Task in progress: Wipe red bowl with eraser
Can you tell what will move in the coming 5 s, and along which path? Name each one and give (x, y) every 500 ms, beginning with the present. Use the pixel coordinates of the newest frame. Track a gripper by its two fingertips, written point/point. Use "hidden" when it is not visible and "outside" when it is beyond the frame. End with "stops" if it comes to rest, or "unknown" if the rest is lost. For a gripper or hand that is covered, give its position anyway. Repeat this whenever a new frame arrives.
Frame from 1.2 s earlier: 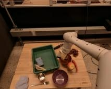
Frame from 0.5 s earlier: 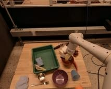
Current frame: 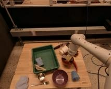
red bowl: (68, 60) (68, 60) (68, 59) (68, 59) (69, 59) (71, 58) (72, 58) (74, 58) stops
black and gray eraser: (67, 58) (69, 56) (69, 54) (65, 56) (63, 57) (66, 60) (68, 61) (70, 59) (71, 57) (72, 56) (73, 56)
blue cup: (75, 76) (73, 76) (71, 76) stops
robot's right gripper: (69, 59)/(67, 61) (71, 58)/(69, 60) (71, 55)/(70, 56) (67, 55)/(65, 57) (64, 58)/(63, 60) (66, 61)/(65, 63) (70, 61)/(68, 63) (71, 60)/(70, 62) (72, 58)/(70, 59) (73, 57)/(71, 59) (75, 57)/(73, 59)

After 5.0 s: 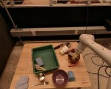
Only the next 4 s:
red bowl: (74, 57) (72, 56) (71, 56) (70, 55) stops
black and gray eraser: (73, 56) (72, 56) (70, 55) (69, 55) (70, 57) (72, 57) (74, 54) (72, 52) (69, 50)
robot's right gripper: (75, 57)/(73, 59) (75, 56)/(74, 58) (72, 55)/(70, 57) (69, 56)/(68, 57) (71, 58)/(69, 60) (73, 58)/(72, 60) (75, 56)/(73, 57) (74, 52)/(72, 54) (70, 51)/(69, 53)

